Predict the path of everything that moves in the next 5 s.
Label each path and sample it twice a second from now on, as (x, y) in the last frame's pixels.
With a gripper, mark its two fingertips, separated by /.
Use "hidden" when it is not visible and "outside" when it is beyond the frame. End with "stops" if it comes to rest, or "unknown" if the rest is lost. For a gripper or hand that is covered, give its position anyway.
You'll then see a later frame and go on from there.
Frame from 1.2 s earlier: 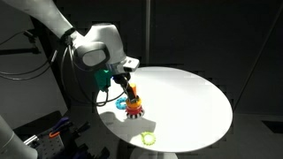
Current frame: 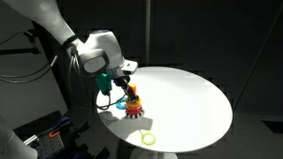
dark green ring: (134, 98) (134, 98) (134, 98) (135, 98) (136, 98) (138, 94) (139, 88) (138, 83) (139, 83) (143, 92) (142, 105)
gripper: (134, 104)/(127, 94) (133, 102)/(127, 93) (134, 103)/(127, 94) (135, 103)/(129, 97) (137, 103)/(131, 98) (138, 99)/(133, 93) (139, 93)/(133, 88) (137, 88)/(132, 83) (138, 89)/(133, 84) (140, 98)/(137, 91) (139, 112)/(136, 104)

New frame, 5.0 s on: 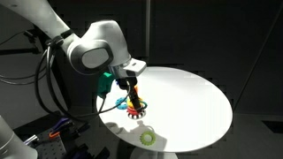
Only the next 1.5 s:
dark green ring: (142, 105) (144, 115) (149, 121) (151, 128)
gripper: (139, 112)/(136, 104) (141, 123)/(138, 113) (146, 128)/(143, 119) (150, 132)/(146, 122)

